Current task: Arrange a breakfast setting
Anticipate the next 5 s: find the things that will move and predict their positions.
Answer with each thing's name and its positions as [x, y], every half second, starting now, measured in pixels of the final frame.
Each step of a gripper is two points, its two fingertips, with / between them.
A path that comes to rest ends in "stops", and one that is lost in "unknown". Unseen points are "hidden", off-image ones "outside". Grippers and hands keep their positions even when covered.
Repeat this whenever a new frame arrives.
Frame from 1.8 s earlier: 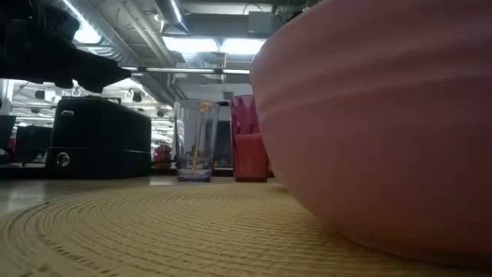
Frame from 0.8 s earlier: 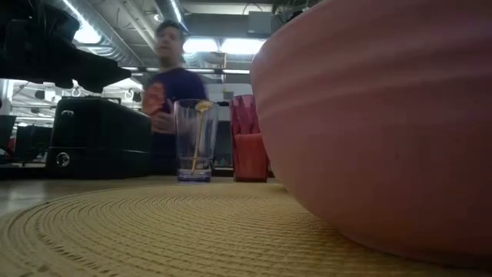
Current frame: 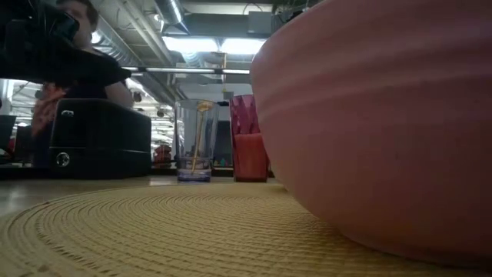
robot's left gripper: [131, 75]/[120, 69] [131, 75]/[120, 69] [131, 75]/[120, 68] [132, 66]/[121, 55] [133, 63]/[122, 52] [133, 59]/[123, 47] [124, 15]/outside outside [193, 2]/outside [231, 37]/[231, 31] [224, 46]/[224, 39]
robot's right gripper: [386, 138]/[384, 136] [386, 138]/[384, 136] [383, 137]/[381, 136] [374, 135]/[373, 133] [383, 134]/[381, 132] [383, 134]/[381, 132] [376, 56]/[375, 57] outside outside [342, 0]/outside [369, 39]/[369, 37]

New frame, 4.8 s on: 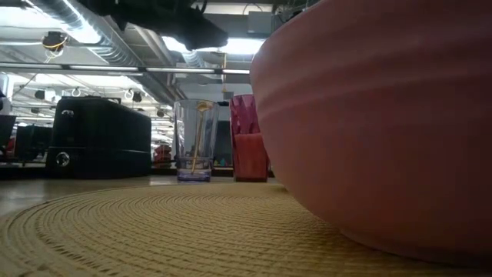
robot's left gripper: [227, 44]/[228, 39] [239, 40]/[239, 32] [278, 73]/[280, 67] [284, 85]/[285, 80] [282, 88]/[284, 83] [289, 84]/[291, 79] [284, 88]/[287, 86] [285, 89]/[288, 86] [288, 107]/[290, 105] [290, 103]/[292, 102] [290, 102]/[292, 101]
robot's right gripper: [366, 32]/[366, 31] [349, 19]/[350, 18] [339, 19]/[340, 18] [389, 37]/[390, 36] [398, 43]/[399, 42] [415, 57]/[417, 56] [424, 90]/[425, 88] [403, 99]/[403, 98] [389, 105]/[389, 105] [376, 107]/[376, 107] [381, 104]/[381, 104]

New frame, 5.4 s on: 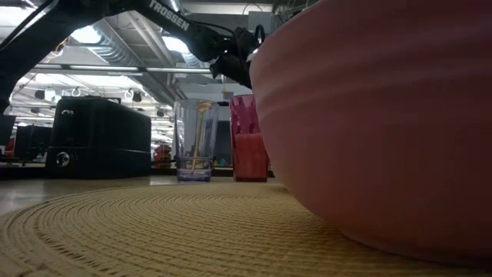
robot's left gripper: [294, 98]/[296, 96] [297, 95]/[300, 93] [303, 88]/[307, 85] [299, 98]/[305, 97] [293, 109]/[297, 107] [290, 116]/[293, 114] [287, 120]/[289, 117] [272, 122]/[274, 119] [259, 111]/[257, 105] [263, 109]/[261, 105] [268, 115]/[267, 114]
robot's right gripper: [382, 100]/[383, 98] [377, 102]/[377, 101] [376, 102]/[377, 101] [355, 63]/[356, 62] [345, 32]/[345, 23] [336, 69]/[332, 63] [342, 75]/[339, 73] [332, 72]/[331, 72] [313, 82]/[313, 82] [303, 66]/[303, 66] [296, 74]/[296, 74]

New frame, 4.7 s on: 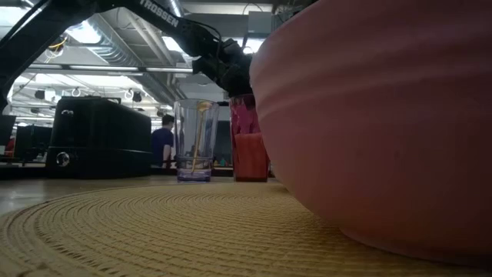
robot's left gripper: [267, 108]/[264, 104] [267, 117]/[266, 117] [272, 124]/[273, 124] [273, 127]/[275, 126] [281, 127]/[282, 126] [290, 125]/[291, 123] [295, 131]/[296, 129] [297, 129]/[298, 126] [297, 129]/[298, 126] [293, 119]/[295, 115] [294, 109]/[295, 105]
robot's right gripper: [302, 63]/[302, 63] [292, 74]/[292, 74] [291, 74]/[291, 74] [292, 74]/[292, 74] [294, 75]/[294, 75] [291, 72]/[291, 72] [291, 72]/[291, 72] [291, 71]/[291, 71] [291, 72]/[291, 72] [296, 64]/[296, 64] [303, 48]/[303, 48]

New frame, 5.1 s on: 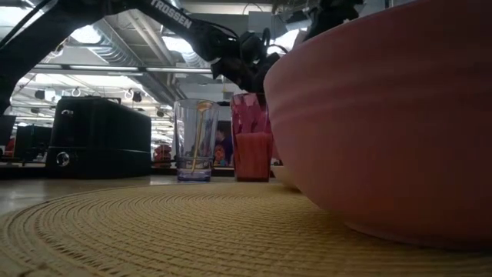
strawberry yogurt cereal box: [309, 110] [309, 108] [307, 101] [297, 76] [275, 36] [263, 20] [256, 16] [227, 0] [184, 3] [159, 15] [182, 33]
robot's left gripper: [295, 109]/[295, 106] [291, 111]/[291, 108] [288, 112]/[288, 110] [271, 81]/[271, 79] [247, 46]/[247, 44] [234, 26]/[231, 24] [227, 4]/[223, 6] outside outside outside outside
robot's right gripper: [303, 48]/[303, 48] [303, 48]/[303, 48] [316, 32]/[314, 31] [360, 6]/[357, 6] [385, 48]/[381, 48] [381, 30]/[380, 32] [377, 39]/[377, 41] [374, 56]/[374, 57] [371, 72]/[371, 72] [370, 75]/[371, 75] [369, 82]/[370, 81]

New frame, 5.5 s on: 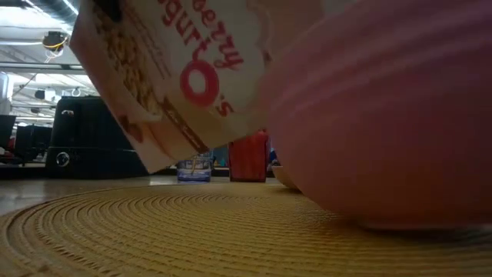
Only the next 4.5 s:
large pink bowl: [401, 112] [413, 120] stops
strawberry yogurt cereal box: [206, 50] [224, 12] [245, 14] [259, 18] [271, 15] [285, 5] [287, 9] stops
robot's left gripper: [146, 20]/[128, 28] outside outside outside outside outside outside outside outside outside
robot's right gripper: [369, 84]/[369, 83] [369, 86]/[369, 84] [369, 91]/[369, 89] [370, 94]/[369, 93] stops

